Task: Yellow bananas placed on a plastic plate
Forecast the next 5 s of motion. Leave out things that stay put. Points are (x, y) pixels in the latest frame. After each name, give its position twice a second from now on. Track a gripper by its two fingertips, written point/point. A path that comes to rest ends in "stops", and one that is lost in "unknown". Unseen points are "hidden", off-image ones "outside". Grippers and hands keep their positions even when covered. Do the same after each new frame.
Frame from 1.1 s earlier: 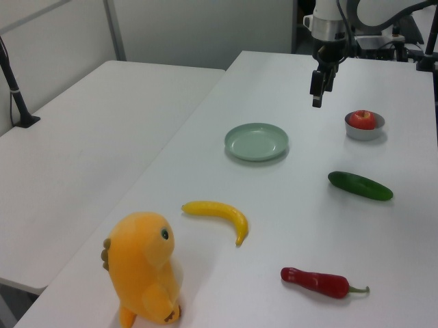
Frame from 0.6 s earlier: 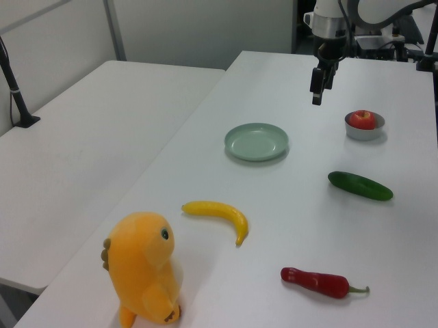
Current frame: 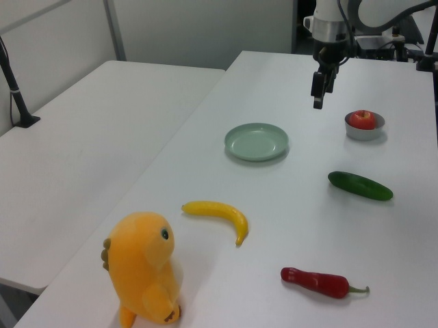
yellow banana: (220, 215) (220, 215) (220, 215) (220, 215) (220, 215) (219, 213) (211, 176) (239, 125) (255, 129) (272, 140) (271, 140)
gripper: (329, 94)/(319, 109) (302, 111)/(288, 125) (264, 153)/(247, 168) (245, 189)/(226, 208) (236, 204)/(220, 221) (231, 215)/(226, 222) (224, 179)/(218, 184) (252, 127)/(246, 131) (269, 129)/(262, 134) (275, 123)/(256, 138) (294, 106)/(277, 123)

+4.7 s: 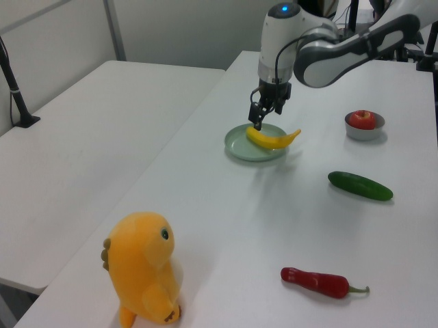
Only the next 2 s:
gripper: (278, 116)/(258, 130) (313, 94)/(301, 111) (324, 89)/(310, 102) (326, 95)/(314, 109) (324, 95)/(317, 110)

